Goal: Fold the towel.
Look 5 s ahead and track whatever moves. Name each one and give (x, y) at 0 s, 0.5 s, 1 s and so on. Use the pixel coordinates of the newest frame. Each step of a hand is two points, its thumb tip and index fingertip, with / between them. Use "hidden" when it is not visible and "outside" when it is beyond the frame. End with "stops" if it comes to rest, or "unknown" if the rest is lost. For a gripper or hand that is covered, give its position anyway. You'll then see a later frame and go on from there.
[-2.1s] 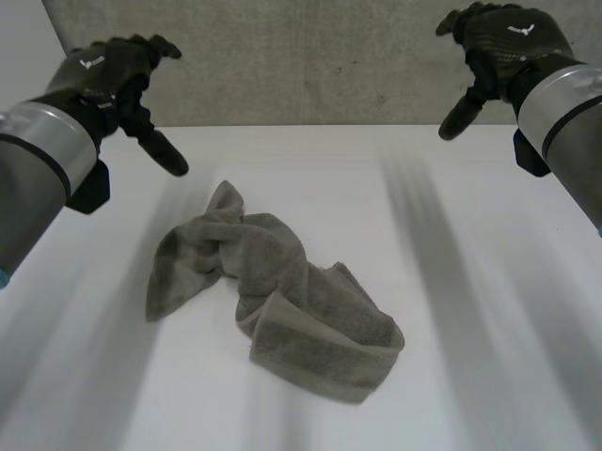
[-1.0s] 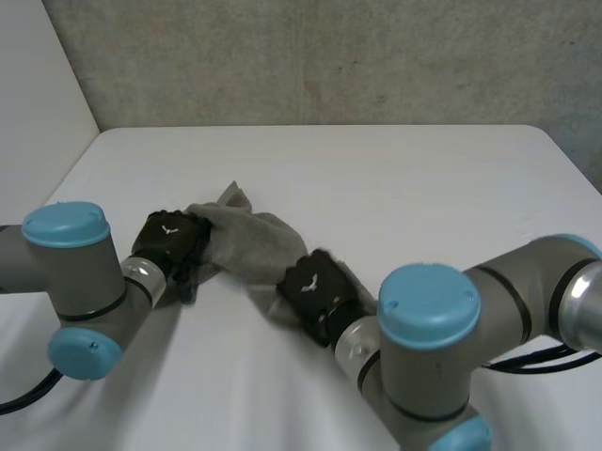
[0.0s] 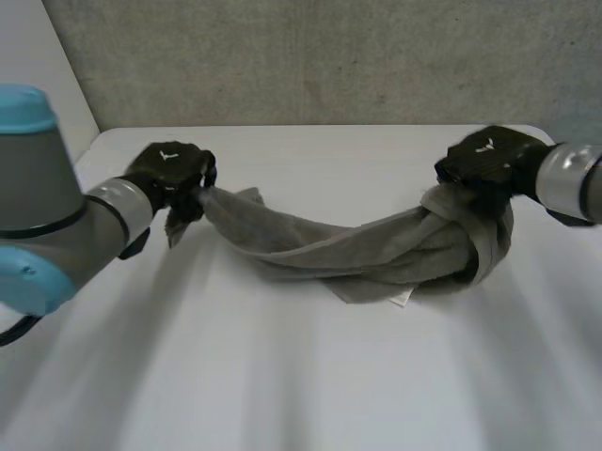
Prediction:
grey towel: (353, 242) (335, 241) (318, 240) (301, 239) (299, 241) (301, 239) (302, 242) (304, 247) (307, 245) (310, 243) (313, 238)
left robot hand: (195, 212)/(209, 184) (179, 225)/(192, 196) (164, 237)/(174, 208) (149, 250)/(157, 220) (150, 261)/(158, 231) (150, 266)/(158, 236) (170, 281)/(183, 230) (203, 318)/(232, 235) (215, 341)/(246, 275) (213, 316)/(233, 271) (200, 283)/(212, 254)
right robot hand: (458, 195)/(440, 176) (455, 218)/(433, 177) (452, 241)/(426, 179) (449, 265)/(419, 180) (420, 308)/(400, 280) (451, 284)/(439, 256) (458, 272)/(446, 247) (478, 259)/(470, 238) (480, 260)/(471, 239) (479, 260)/(469, 238) (484, 246)/(472, 224)

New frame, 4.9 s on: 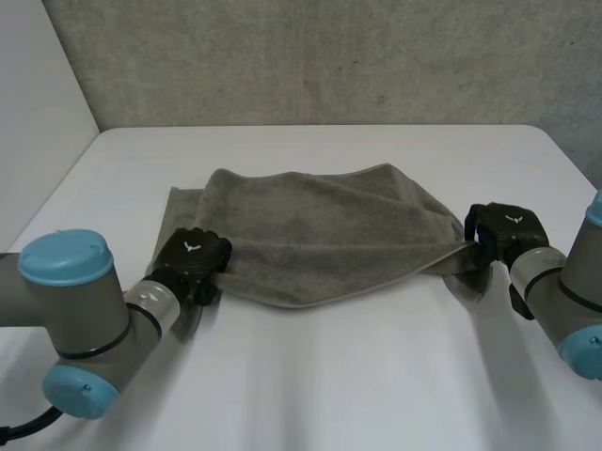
grey towel: (312, 241) (317, 230) (323, 200) (306, 117) (293, 83) (287, 201) (297, 220) (308, 239) (314, 245) stops
left robot hand: (211, 295)/(223, 267) (157, 236)/(167, 204) (151, 174)/(161, 143) (146, 39)/(157, 13) (162, 97)/(162, 68) (160, 221)/(170, 197) (172, 222)/(182, 199) (183, 222)/(194, 200) (180, 209)/(194, 162) (170, 201)/(191, 118) (178, 255)/(203, 165)
right robot hand: (478, 259)/(468, 238) (507, 192)/(486, 170) (508, 126)/(482, 107) (489, 8)/(470, 0) (428, 83)/(401, 56) (414, 192)/(389, 174) (419, 195)/(398, 179) (424, 198)/(406, 184) (438, 175)/(407, 143) (457, 161)/(410, 104) (478, 250)/(444, 193)

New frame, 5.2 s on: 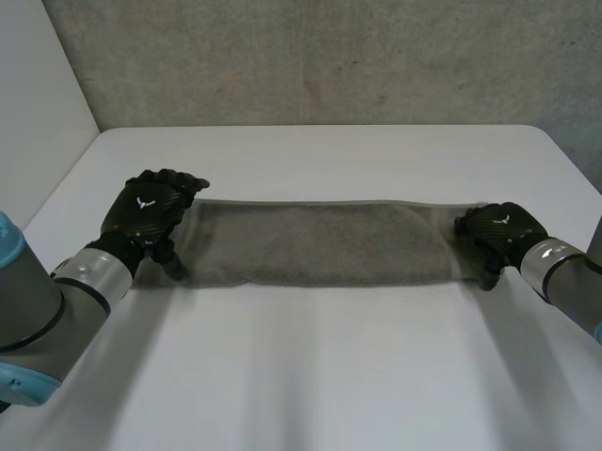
grey towel: (315, 242) (317, 243) (318, 244) (307, 245) (296, 246) (290, 248) (300, 251) (313, 254) (327, 257) (331, 264) (333, 272)
left robot hand: (181, 277)/(207, 184) (183, 281)/(211, 188) (186, 285)/(214, 192) (185, 273)/(207, 181) (184, 261)/(199, 170) (217, 252)/(230, 159) (218, 256)/(226, 165) (209, 263)/(210, 174) (200, 270)/(195, 184) (225, 254)/(222, 163) (259, 232)/(259, 135)
right robot hand: (486, 286)/(458, 228) (489, 282)/(466, 236) (491, 279)/(474, 243) (360, 273)/(345, 244) (229, 266)/(215, 245) (327, 233)/(287, 187) (374, 237)/(335, 191) (394, 252)/(364, 213) (414, 267)/(394, 235) (405, 271)/(372, 222) (389, 272)/(337, 201)

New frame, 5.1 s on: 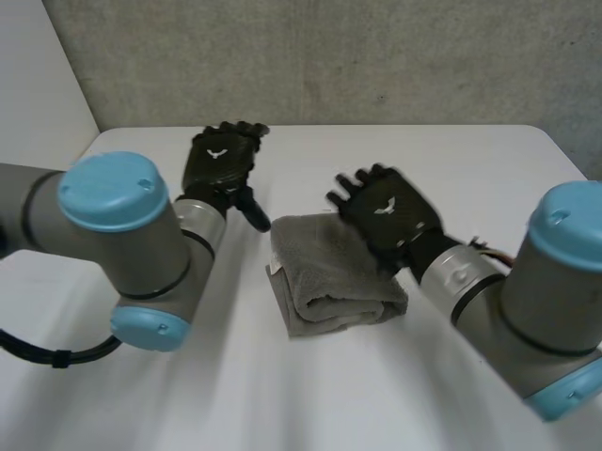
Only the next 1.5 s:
left robot hand: (265, 227)/(266, 130) (243, 206)/(241, 99) (220, 184)/(216, 68) (207, 171)/(201, 50)
right robot hand: (386, 272)/(330, 196) (412, 227)/(378, 138) (438, 181)/(425, 80) (453, 153)/(453, 45)

